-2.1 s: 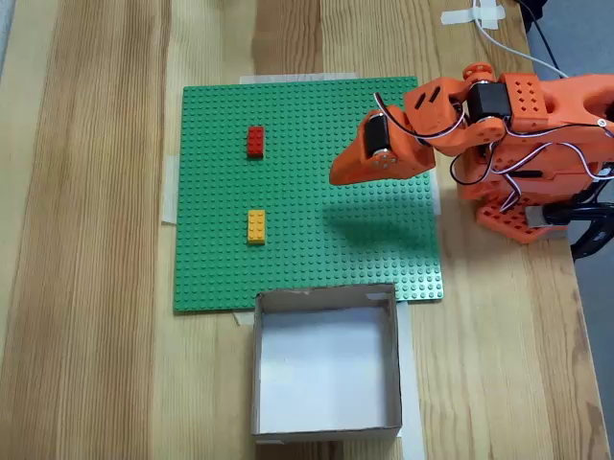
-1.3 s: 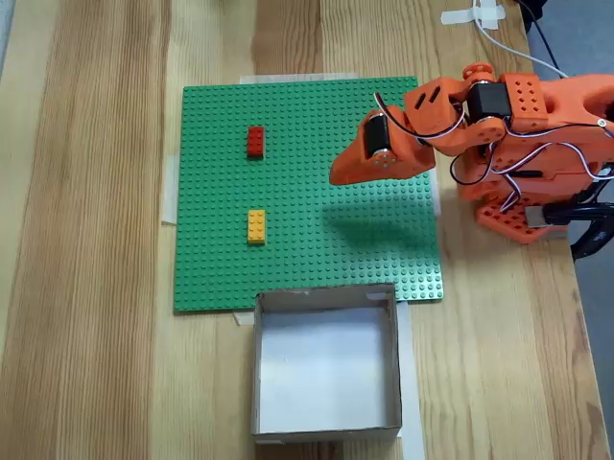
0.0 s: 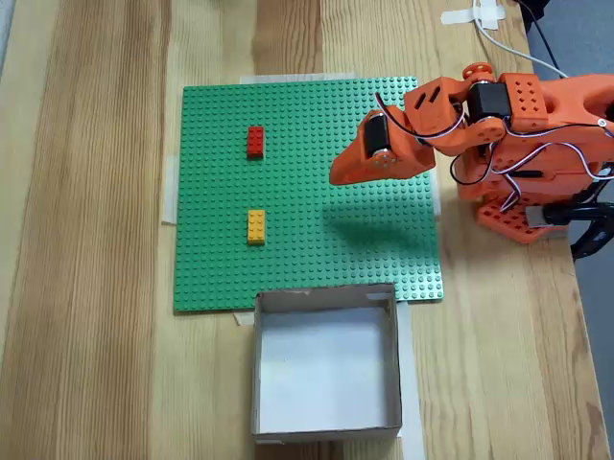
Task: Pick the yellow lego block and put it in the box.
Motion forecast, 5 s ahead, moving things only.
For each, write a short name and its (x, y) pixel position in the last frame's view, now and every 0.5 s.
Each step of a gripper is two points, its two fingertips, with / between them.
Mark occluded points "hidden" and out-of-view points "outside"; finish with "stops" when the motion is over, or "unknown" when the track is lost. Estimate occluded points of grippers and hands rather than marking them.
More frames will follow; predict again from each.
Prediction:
gripper: (336, 186)/(336, 186) (336, 186)/(336, 186) (337, 187)/(337, 187) (340, 178)/(340, 178) (335, 173)/(335, 173) (309, 177)/(304, 175) (289, 197)/(283, 196) (274, 219)/(256, 218) (275, 221)/(253, 220) (276, 222)/(255, 221) (275, 228)/(254, 227)

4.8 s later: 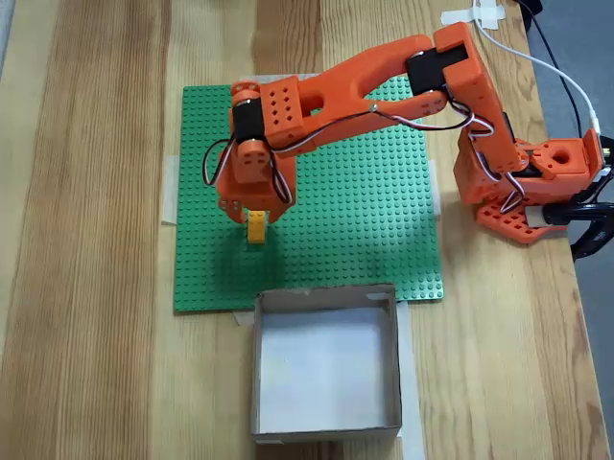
yellow lego block: (256, 227) (257, 227) (259, 223) (263, 214) (265, 204) (284, 231) (303, 257) (323, 290) (335, 328) (328, 352) (324, 352)
gripper: (274, 224)/(254, 223) (274, 229)/(253, 228) (275, 231)/(262, 230) (277, 218)/(265, 217) (276, 210)/(262, 209) (289, 219)/(275, 219) (307, 246)/(293, 247) (325, 284)/(311, 287) (344, 325)/(330, 330) (336, 345)/(322, 350) (333, 344)/(321, 349)

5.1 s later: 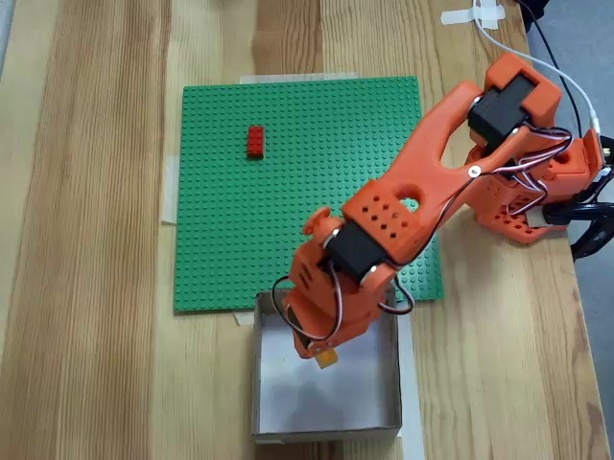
yellow lego block: (323, 352) (325, 367) (336, 380) (339, 388) stops
gripper: (331, 344)/(319, 349) (333, 357)/(321, 364) (343, 364)/(331, 372) (344, 360)/(322, 375) (305, 312)/(285, 321) (294, 225)/(280, 226) (300, 163)/(297, 161) (318, 160)/(318, 160) (330, 167)/(330, 167) (339, 180)/(339, 180) (341, 182)/(341, 182)

